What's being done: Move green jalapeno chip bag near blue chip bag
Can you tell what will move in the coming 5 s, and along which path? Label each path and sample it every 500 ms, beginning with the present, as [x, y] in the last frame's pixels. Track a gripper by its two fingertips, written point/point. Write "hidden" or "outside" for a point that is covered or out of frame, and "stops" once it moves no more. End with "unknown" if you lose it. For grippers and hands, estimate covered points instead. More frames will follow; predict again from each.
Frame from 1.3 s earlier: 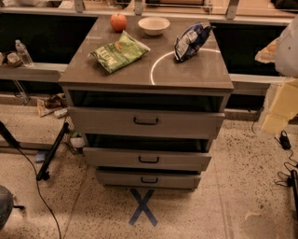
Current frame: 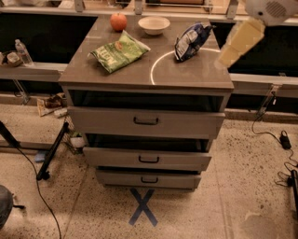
green jalapeno chip bag: [120, 53] [120, 53] [120, 53] [120, 53] [120, 53] [120, 53] [120, 53] [120, 53] [120, 53] [124, 51] [135, 45]
robot gripper: [219, 66]/[237, 4] [190, 43]/[215, 1] [176, 35]/[203, 0] [166, 36]/[191, 1] [145, 38]/[169, 6] [133, 43]/[156, 14] [119, 49]/[142, 22] [108, 55]/[129, 30] [106, 60]/[125, 39] [113, 60]/[129, 44] [131, 51]/[140, 40]

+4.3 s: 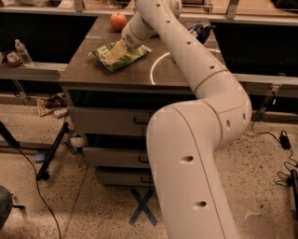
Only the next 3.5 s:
green jalapeno chip bag: [121, 53] [132, 47] [142, 40] [152, 42] [158, 44] stops
robot gripper: [108, 63]/[125, 45] [125, 54]/[136, 41] [142, 45]/[148, 38] [155, 43]/[159, 37] [162, 41]/[166, 36] [164, 43]/[171, 32] [165, 46]/[176, 27] [165, 48]/[180, 24]

